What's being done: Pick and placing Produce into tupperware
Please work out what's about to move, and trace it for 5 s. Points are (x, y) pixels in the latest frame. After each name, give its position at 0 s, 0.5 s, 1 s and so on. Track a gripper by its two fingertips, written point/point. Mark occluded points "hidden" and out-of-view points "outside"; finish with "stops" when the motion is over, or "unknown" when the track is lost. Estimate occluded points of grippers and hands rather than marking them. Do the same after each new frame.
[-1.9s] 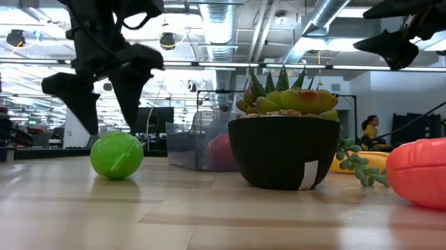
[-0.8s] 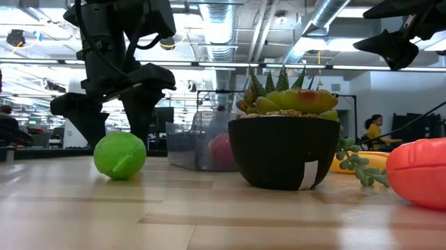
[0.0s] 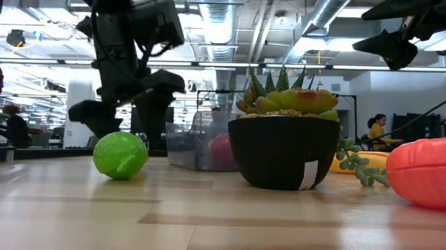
yellow toy lemon: hidden hidden hidden hidden hidden hidden (141, 115) (155, 109) (174, 102) (187, 106) (197, 118)
robot's left gripper: (121, 160)/(155, 151) (120, 173)/(154, 165) (117, 170)/(145, 165) (106, 171)/(131, 166) (109, 170)/(127, 168) (112, 168)/(130, 165) (134, 136)/(149, 132) (154, 100)/(167, 94) (173, 105)/(184, 100) (191, 125)/(201, 120) (200, 133)/(210, 127)

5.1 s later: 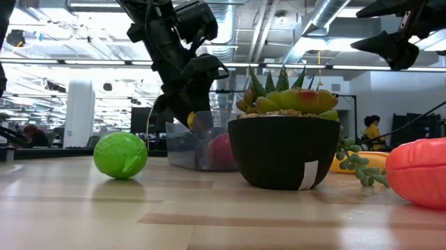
yellow toy lemon: (199, 121) (199, 121) (199, 120) (199, 122) (211, 141) (212, 151) (201, 151) (195, 150) stops
robot's left gripper: (200, 133)/(210, 127) (202, 131)/(210, 126) (203, 129)/(210, 126) (204, 129)/(210, 125) (205, 129)/(212, 123) (195, 127)/(200, 118) (179, 84)/(181, 70) (144, 79)/(135, 62) (145, 70)/(119, 55) (132, 125)/(97, 117) (143, 125)/(106, 118)
robot's right gripper: (358, 17)/(352, 48) (358, 17)/(352, 48) (357, 19)/(351, 50) (357, 18)/(351, 49) (356, 22)/(351, 53) (355, 24)/(350, 54) (355, 23)/(350, 54) (352, 24)/(349, 54) (345, 29)/(346, 57) (345, 31)/(345, 59) (345, 34)/(346, 62)

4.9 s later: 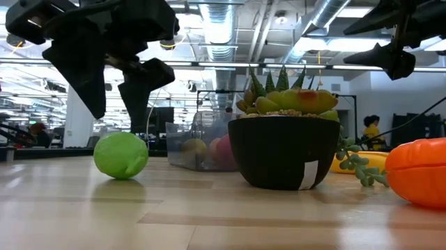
light green toy fruit with stem: (121, 156) (121, 156) (122, 155) (123, 155) (122, 155) (116, 155) (117, 137) (126, 108) (146, 70) (157, 72) (174, 86)
robot's left gripper: (139, 125)/(103, 117) (152, 126)/(112, 121) (157, 150)/(117, 148) (149, 160)/(113, 158) (145, 161)/(113, 160) (131, 163)/(112, 163) (127, 156)/(116, 158) (138, 113)/(132, 109) (156, 70)/(155, 65) (164, 74)/(164, 72) (185, 86)/(188, 84)

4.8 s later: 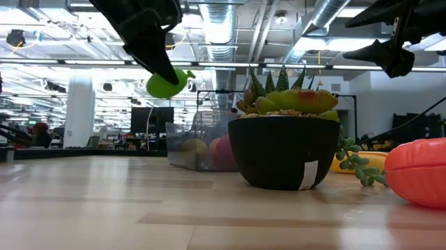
light green toy fruit with stem: (168, 83) (184, 91) (198, 100) (203, 113) (205, 122) (204, 127) (202, 132) (201, 135) stops
robot's left gripper: (175, 85)/(177, 83) (197, 91)/(200, 87) (206, 105)/(208, 100) (213, 119)/(216, 115) (207, 127)/(211, 124) (209, 127)/(214, 121) (215, 120)/(220, 113) (229, 95)/(233, 83) (211, 34)/(208, 12) (156, 17)/outside (125, 15)/outside
robot's right gripper: (347, 26)/(345, 57) (346, 26)/(345, 57) (344, 27)/(344, 58) (344, 29)/(344, 59) (343, 32)/(344, 61) (343, 32)/(344, 61) (343, 32)/(344, 61) (342, 45)/(345, 73) (342, 56)/(345, 81) (347, 82)/(355, 102) (332, 117)/(348, 131)

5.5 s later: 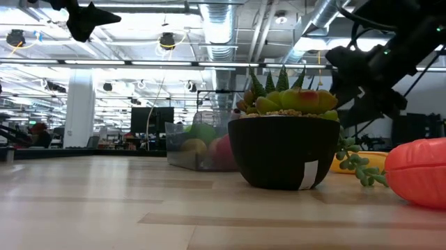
robot's left gripper: (121, 19)/outside (121, 19)/outside (121, 20)/outside (121, 23)/outside (119, 27)/(115, 1) (118, 30)/(113, 5) stops
robot's right gripper: (320, 115)/(337, 129) (311, 112)/(328, 129) (310, 118)/(329, 134) (307, 121)/(326, 135) (296, 136)/(317, 143) (302, 153)/(323, 157) (300, 159)/(321, 161) (304, 162)/(322, 163) (303, 154)/(318, 156) (291, 122)/(306, 127) (269, 86)/(282, 96)

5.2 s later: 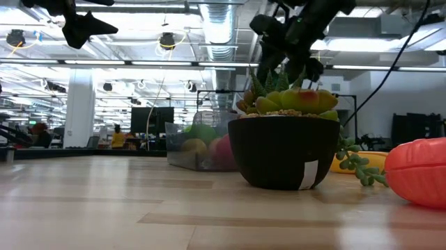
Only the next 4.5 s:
dark green toy pepper: (272, 86) (242, 85) (226, 95) (223, 98) (221, 102) (220, 110) (218, 131) (217, 148) stops
robot's right gripper: (257, 84)/(270, 94) (225, 86)/(238, 98) (213, 93)/(227, 106) (209, 94)/(222, 108) (211, 103)/(225, 115) (206, 103)/(220, 115) (206, 103)/(220, 115) (205, 101)/(220, 115) (205, 101)/(221, 115) (209, 89)/(224, 105)

